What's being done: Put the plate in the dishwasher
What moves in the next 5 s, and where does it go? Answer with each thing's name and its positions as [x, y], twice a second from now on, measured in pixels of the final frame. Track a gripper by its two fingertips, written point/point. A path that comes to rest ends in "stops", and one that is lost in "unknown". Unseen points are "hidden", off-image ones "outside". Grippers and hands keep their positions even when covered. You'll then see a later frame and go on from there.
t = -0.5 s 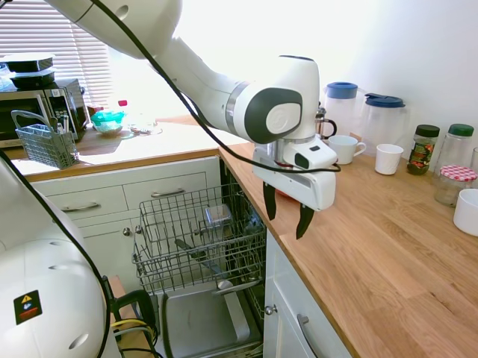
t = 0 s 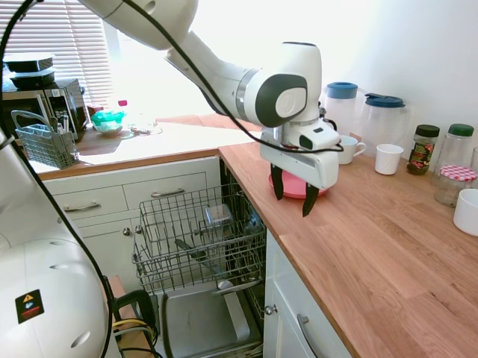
red plate: [297, 181] [297, 181] [297, 181] [297, 181] [295, 180] [291, 179] [287, 167] [249, 159] [209, 167] [185, 193] [176, 210]
robot gripper: [279, 199]/[304, 216] [287, 194]/[308, 210] [295, 189]/[312, 205] [303, 185]/[316, 199] [307, 189]/[313, 197] [308, 189]/[311, 194] [308, 166]/[310, 168] [267, 146]/[269, 146] [220, 146]/[223, 145] [188, 170]/[191, 170] [182, 186]/[185, 186]

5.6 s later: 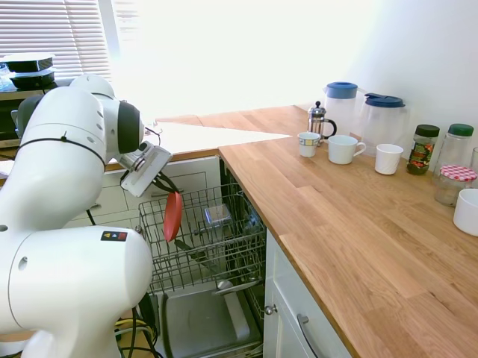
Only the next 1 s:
red plate: [173, 216] [170, 228] [167, 230]
robot gripper: [176, 193]/[179, 192] [167, 205]/[171, 205] [157, 210]/[169, 207]

